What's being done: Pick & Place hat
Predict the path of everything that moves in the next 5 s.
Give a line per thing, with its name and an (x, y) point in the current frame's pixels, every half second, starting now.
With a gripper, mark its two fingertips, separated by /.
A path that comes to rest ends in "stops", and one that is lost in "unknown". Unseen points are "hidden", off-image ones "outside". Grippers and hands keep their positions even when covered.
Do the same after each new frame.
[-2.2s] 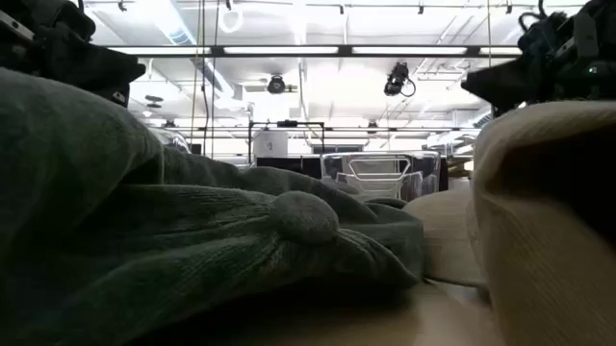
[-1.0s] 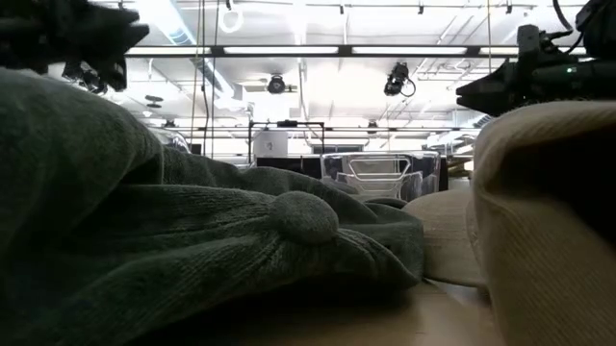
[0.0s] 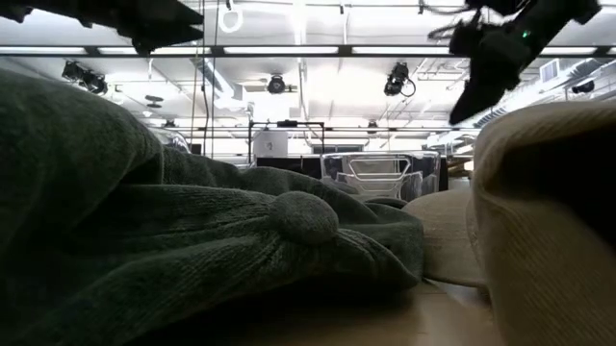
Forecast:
dark green cap: hidden hidden hidden hidden (500, 178) (432, 162) (364, 146) (382, 146) (393, 153) (374, 182) (362, 187)
clear plastic bin: (380, 190) (380, 190) (380, 190) (380, 190) (380, 190) (380, 190) (380, 190) (380, 190) (379, 190) (374, 190) (363, 191)
robot's left gripper: (204, 33)/(204, 20) (206, 39)/(207, 25) (207, 39)/(207, 25) (206, 43)/(206, 30) (205, 46)/(205, 33) (205, 46)/(205, 33) (203, 52)/(204, 39) stops
robot's right gripper: (451, 122)/(450, 127) (481, 169)/(484, 168) (509, 190)/(504, 185) (519, 218)/(516, 214) (513, 147)/(513, 147) (400, 90)/(399, 89) (406, 127)/(405, 127) (416, 120)/(415, 120) (421, 134)/(420, 134) (397, 167)/(396, 166) (398, 178)/(390, 175)

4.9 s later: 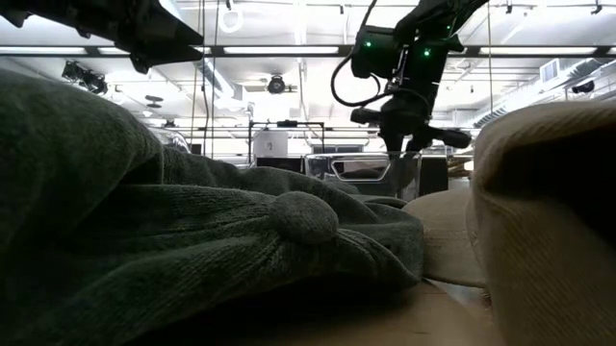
dark green cap: (164, 221) (164, 221) (164, 221) (164, 221) (164, 221) (164, 221) (164, 221) (164, 221) (171, 222) (181, 223) (179, 214)
robot's left gripper: (203, 54)/(204, 40) (202, 58)/(202, 45) (202, 59)/(203, 44) (227, 64)/(227, 51) (232, 74)/(226, 50) (176, 137)/(161, 108) outside outside outside outside outside
robot's right gripper: (398, 178)/(392, 176) (397, 169)/(382, 160) (386, 155)/(374, 144) (403, 110)/(394, 101) (417, 28)/(409, 41) (407, 67)/(399, 83) (380, 78)/(369, 92) (381, 74)/(369, 88) (379, 71)/(367, 86) (379, 71)/(367, 85) (372, 61)/(361, 77)

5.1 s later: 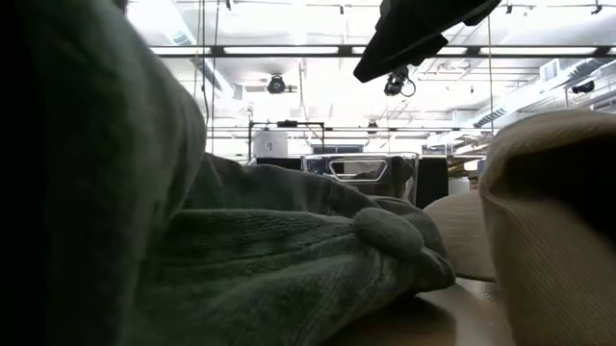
dark green cap: (332, 211) (332, 211) (332, 211) (332, 211) (332, 211) (332, 211) (332, 211) (332, 211) (342, 211) stops
tan cap: hidden (154, 43) (193, 90) (204, 135) hidden hidden hidden hidden hidden hidden hidden
robot's left gripper: outside (154, 34)/(156, 33) (198, 92)/(200, 92) (213, 148)/(215, 148) (202, 151)/(215, 153) (147, 114)/(153, 121) (113, 139)/(119, 149) (117, 167)/(120, 171) (131, 178)/(131, 178) (92, 195)/(96, 203) (136, 140)/(141, 146)
robot's right gripper: (372, 61)/(360, 77) (372, 61)/(360, 77) (372, 61)/(361, 78) (372, 61)/(361, 77) (371, 60)/(360, 77) (370, 59)/(360, 76) (370, 60)/(359, 76) (370, 60)/(359, 76) (369, 60)/(358, 76) (368, 59)/(359, 77) (384, 75)/(368, 93)

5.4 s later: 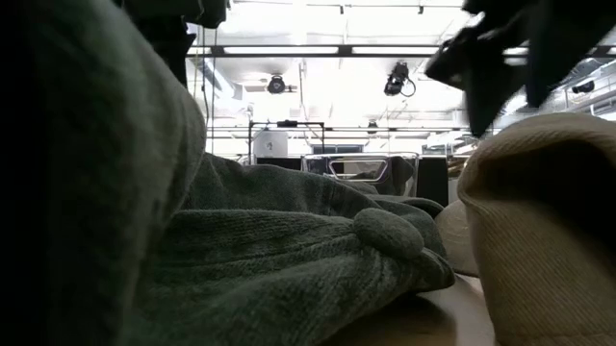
dark green cap: (178, 211) (165, 203) (145, 190) (136, 194) (139, 220) stops
tan cap: (545, 229) (530, 183) (508, 114) (442, 85) (327, 103) (297, 91) (245, 63) (165, 43) (114, 63) (101, 120) hidden
robot's left gripper: (182, 117)/(188, 117) (185, 117)/(190, 117) (202, 110)/(210, 106) (303, 6)/outside (316, 53)/(324, 30) (291, 101)/(298, 96) (259, 93)/(259, 93) (177, 8)/(177, 8) (135, 67)/(135, 67) (156, 148)/(155, 148) (126, 180)/(126, 184)
robot's right gripper: (535, 109)/(480, 136) (602, 174)/(524, 181) (548, 160)/(540, 161) (375, 67)/(374, 68) (330, 87)/(330, 87) (312, 67)/(312, 67) (324, 66)/(325, 68) (348, 38)/(344, 49) (355, 49)/(351, 59) (350, 55)/(347, 64) (350, 57)/(348, 65)

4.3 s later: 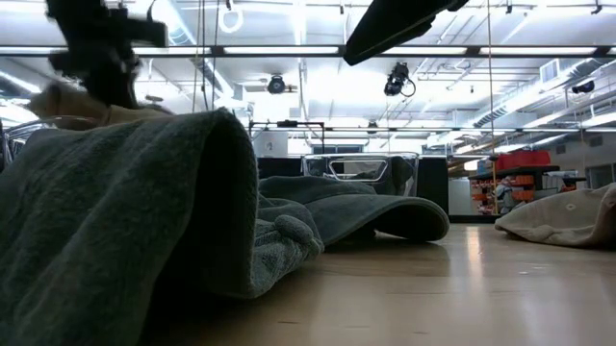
dark green cap: (345, 211) (345, 211) (345, 211) (345, 211) (345, 211) (345, 211) (345, 211) (345, 211) (332, 211) (318, 211) (318, 211)
tan cap: (576, 218) (576, 218) (576, 218) (576, 218) (576, 218) (578, 222) (564, 207) (493, 102) (438, 158) (395, 178) (403, 175)
robot's left gripper: (139, 125)/(138, 126) (141, 167)/(140, 169) (137, 156)/(138, 159) (204, 66)/(210, 51) (214, 96)/(220, 86) (214, 105)/(220, 97) (217, 99)/(223, 85) (264, 8)/outside (320, 52)/(328, 13) (322, 151)/(335, 131) (325, 156)/(328, 151)
robot's right gripper: (352, 52)/(349, 61) (350, 56)/(348, 64) (355, 56)/(352, 64) (485, 123)/(476, 121) (585, 196)/(591, 184) (613, 226)/outside (588, 204)/(588, 203) (460, 74)/(460, 74) (380, 138)/(379, 138) (346, 147)/(345, 147) (324, 132)/(324, 132)

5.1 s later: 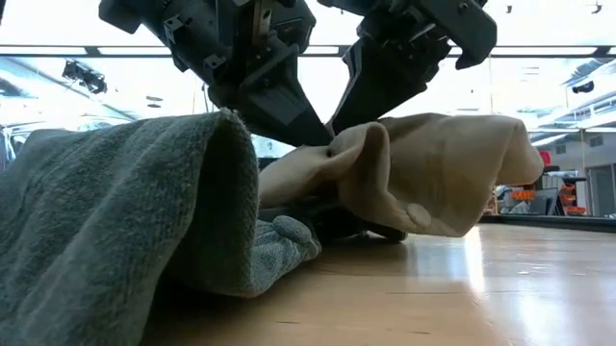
dark green cap: (140, 223) (141, 225) (141, 225) (141, 225) (141, 225) (141, 225) (141, 225) (141, 225) (117, 221) (115, 221) (112, 221)
dark green cap: (318, 211) (318, 211) (318, 211) (318, 211) (318, 211) (318, 211) (318, 211) (318, 211) (325, 219) (348, 141) (371, 62)
tan cap: (404, 175) (385, 142) (200, 71) hidden hidden hidden (115, 139) (115, 139) hidden hidden hidden
robot's left gripper: (327, 154)/(327, 153) (311, 117)/(311, 117) (197, 53)/(197, 53) (117, 94)/(117, 94) (122, 148)/(121, 148) (107, 177)/(105, 179) (140, 87)/(137, 80) (202, 23)/(201, 6) (200, 41)/(200, 28) (200, 49)/(200, 38) (201, 49)/(201, 38)
robot's right gripper: (327, 133)/(327, 133) (352, 118)/(346, 111) (375, 97)/(371, 94) (365, 105)/(364, 101) (361, 109)/(362, 105) (361, 110)/(362, 105) (358, 110)/(359, 106) (277, 128)/(291, 133) (281, 228)/(292, 224) (284, 187)/(285, 188) (346, 48)/(346, 48)

